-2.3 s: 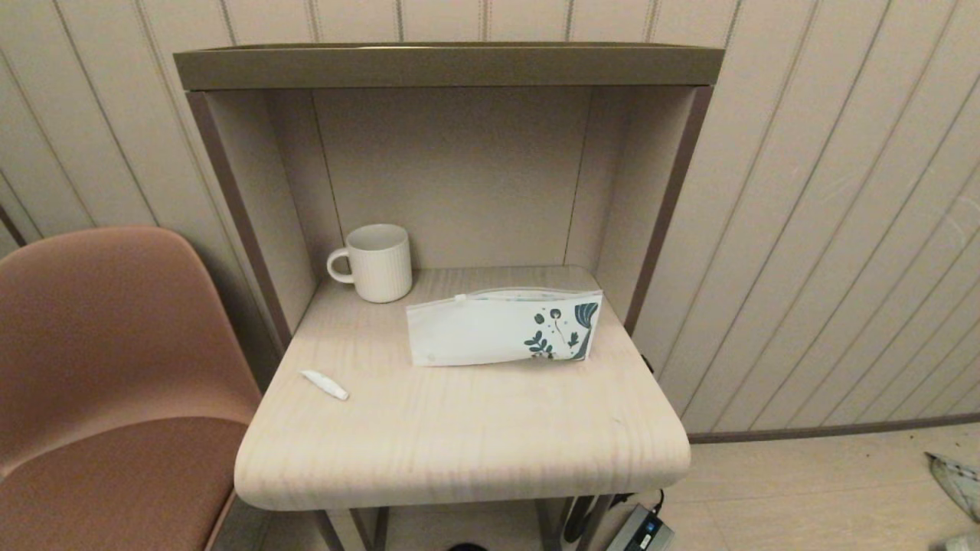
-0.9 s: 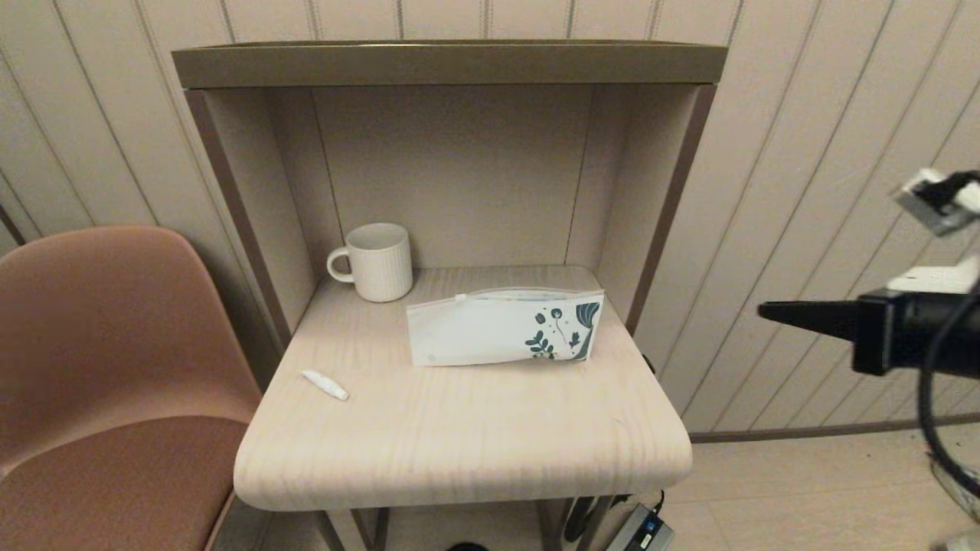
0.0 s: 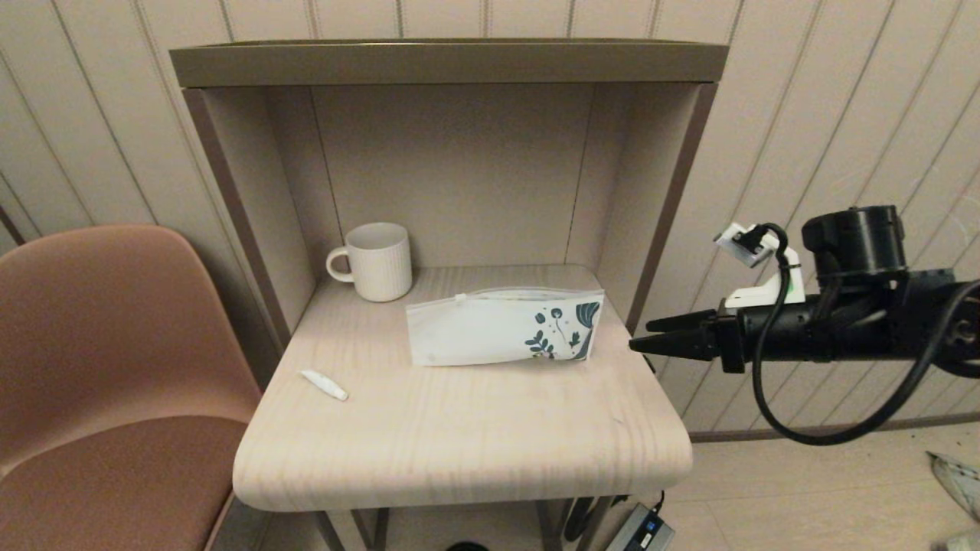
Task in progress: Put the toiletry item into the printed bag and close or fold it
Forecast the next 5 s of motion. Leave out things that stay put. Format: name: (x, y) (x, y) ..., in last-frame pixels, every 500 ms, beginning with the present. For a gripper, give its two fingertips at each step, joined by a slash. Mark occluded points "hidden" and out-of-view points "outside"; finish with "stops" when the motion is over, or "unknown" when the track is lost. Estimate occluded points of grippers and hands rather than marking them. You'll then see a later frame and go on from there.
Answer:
robot's right gripper: (632, 347)/(650, 329) (587, 343)/(609, 319) (553, 347)/(576, 320) (553, 368)/(576, 338) (549, 357)/(571, 316) (549, 368)/(569, 323) (549, 363)/(570, 319) stops

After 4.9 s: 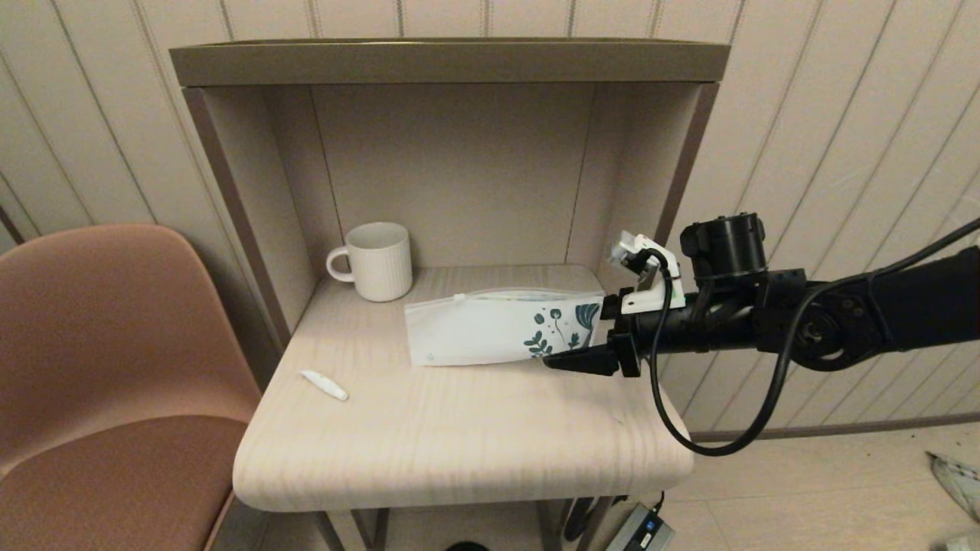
white leaf-printed zip bag: (504, 326) (506, 323) (514, 320) (524, 341) (536, 376) (547, 411) (547, 440) (536, 425) (524, 392) stops
robot's left gripper: outside outside outside outside outside outside (297, 298)/(296, 311) (426, 319)/(428, 396) (438, 320)/(443, 417) (439, 315)/(445, 421) (438, 327)/(443, 406)
robot's right gripper: (547, 361)/(566, 317) (556, 339)/(557, 334) (558, 341)/(558, 339) (610, 347)/(610, 345) (655, 379)/(655, 377) (636, 426)/(636, 423) (625, 463)/(625, 459) (616, 441)/(615, 437) (611, 415)/(610, 411) stops

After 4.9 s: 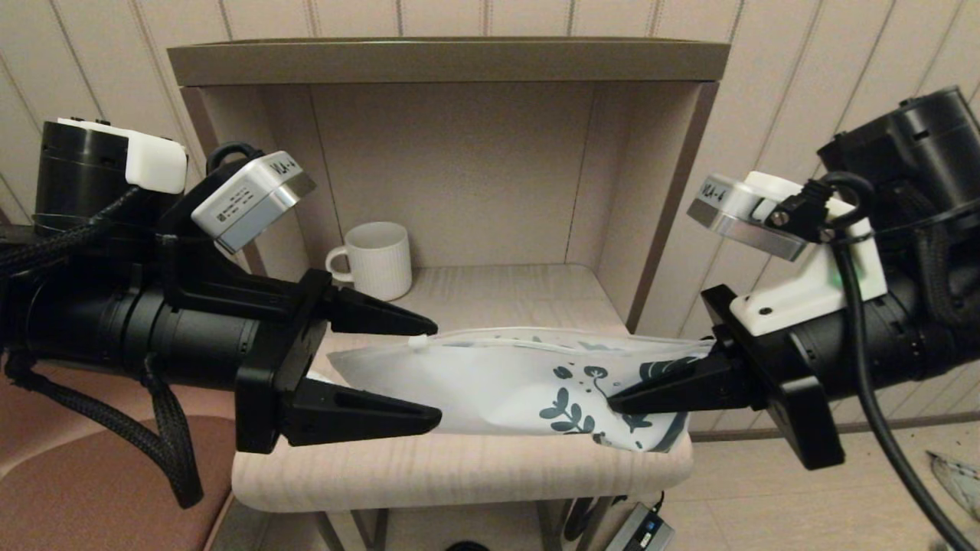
white leaf-printed zip bag: (525, 386) (522, 392) (525, 402) (541, 420) (557, 417) (561, 412) (571, 393) (588, 365) (595, 358) stops
robot's left gripper: (438, 325)/(443, 415) (442, 357)/(443, 362) (440, 374)/(441, 379) (435, 393)/(435, 399) (419, 418)/(419, 425) (410, 415)/(410, 422) (404, 373)/(402, 452) (320, 363)/(327, 432) (311, 410)/(311, 412) (306, 400)/(312, 411) (327, 361)/(349, 399)
robot's right gripper: (611, 408)/(611, 404) (611, 409)/(611, 405) (614, 408)/(614, 404) (641, 415)/(640, 411) (656, 406)/(655, 402) (659, 405)/(658, 401) (654, 401)/(653, 397) (670, 362)/(669, 359) (678, 359)/(678, 356) stops

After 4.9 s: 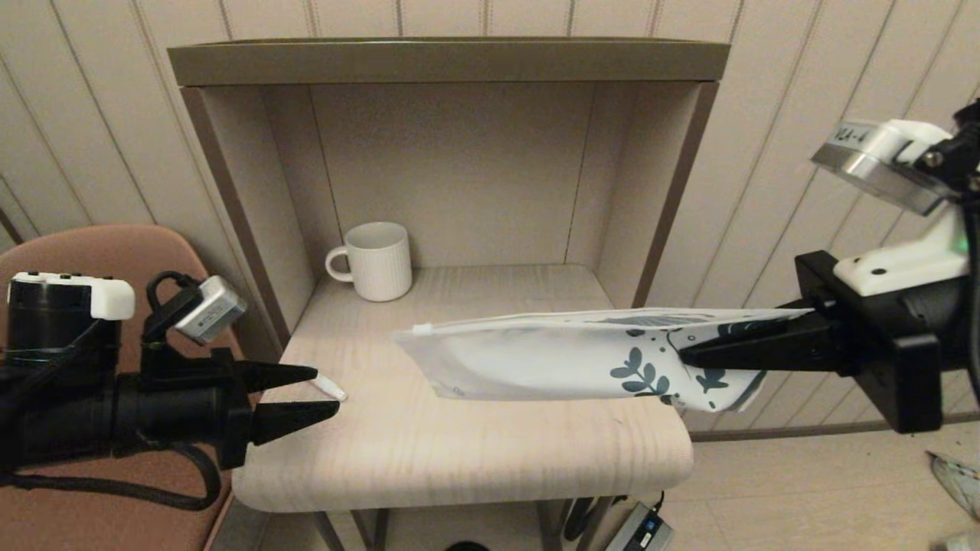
white leaf-printed zip bag: (599, 357) (600, 364) (599, 370) (600, 375) (597, 376) (597, 379) (597, 382) (597, 384) (597, 385) (587, 401) (534, 400)
small white toiletry tube: (325, 384) (325, 384) (325, 384) (320, 390) (320, 392) (320, 392) (321, 393) (323, 397) (326, 400) (323, 365) (352, 275)
robot's left gripper: (316, 370)/(338, 401) (334, 358)/(357, 405) (324, 360)/(350, 408) (322, 375)/(347, 429) (320, 381)/(344, 439) (323, 375)/(347, 431) (325, 371)/(348, 426) (328, 389)/(339, 416) (333, 402)/(334, 403) (331, 364)/(331, 365) (355, 268)/(356, 269)
robot's right gripper: (683, 358)/(682, 355) (684, 365)/(683, 361) (683, 372)/(682, 369) (685, 375)/(684, 372) (681, 377)/(680, 373) (682, 383)/(681, 379) (678, 380)/(677, 377) (678, 381)/(677, 378) (679, 383)/(678, 379) (672, 399)/(671, 396) (607, 397)/(607, 394)

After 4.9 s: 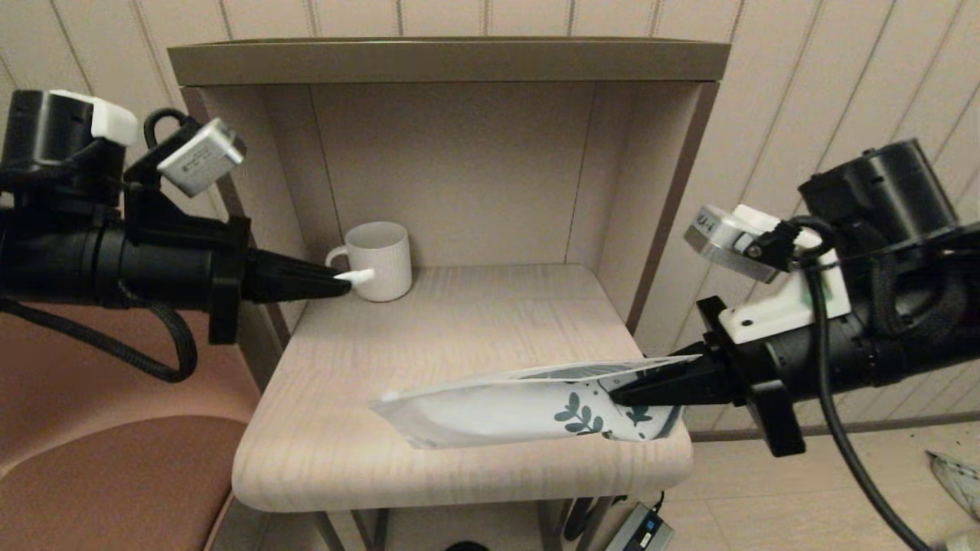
white leaf-printed zip bag: (539, 404) (502, 375) (487, 364) (484, 346) stops
small white toiletry tube: (341, 280) (419, 241) (484, 275) (488, 275) (501, 288) (514, 301) (527, 314) (522, 317) (517, 320) (514, 323) (502, 318)
robot's left gripper: (349, 278)/(349, 280) (423, 235)/(423, 236) (484, 272)/(485, 273) (492, 276)/(492, 277) (498, 282)/(498, 284) (524, 313)/(525, 315) (531, 313)/(532, 314) (527, 314)/(527, 315) (520, 303)/(521, 304) (517, 322)/(518, 323) (507, 316)/(508, 318)
robot's right gripper: (614, 399)/(614, 396) (566, 368)/(566, 366) (552, 369)/(553, 367) (545, 347)/(546, 345) (543, 355)/(543, 353) stops

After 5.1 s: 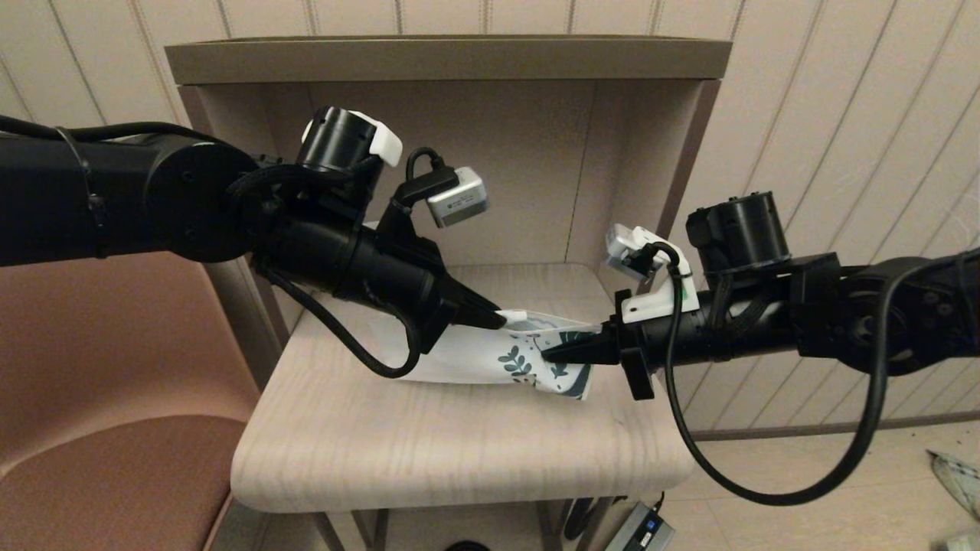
small white toiletry tube: (499, 317) (503, 316) (507, 316) (509, 317) (506, 318) (508, 309) (508, 308) (506, 301) stops
robot's left gripper: (503, 314)/(504, 316) (517, 327)/(518, 328) (517, 336)/(518, 338) (512, 311)/(513, 313) (511, 316)/(512, 317) (513, 308)/(514, 309) (514, 305)/(514, 307) stops
robot's right gripper: (546, 357)/(546, 355) (544, 357)/(545, 354) (546, 353)/(547, 350) (547, 354)/(547, 352) (546, 356)/(547, 354) (545, 360)/(545, 357) (545, 365)/(545, 363) (544, 362)/(544, 359) (533, 366)/(534, 363) (530, 355)/(530, 352) (533, 374)/(534, 371)

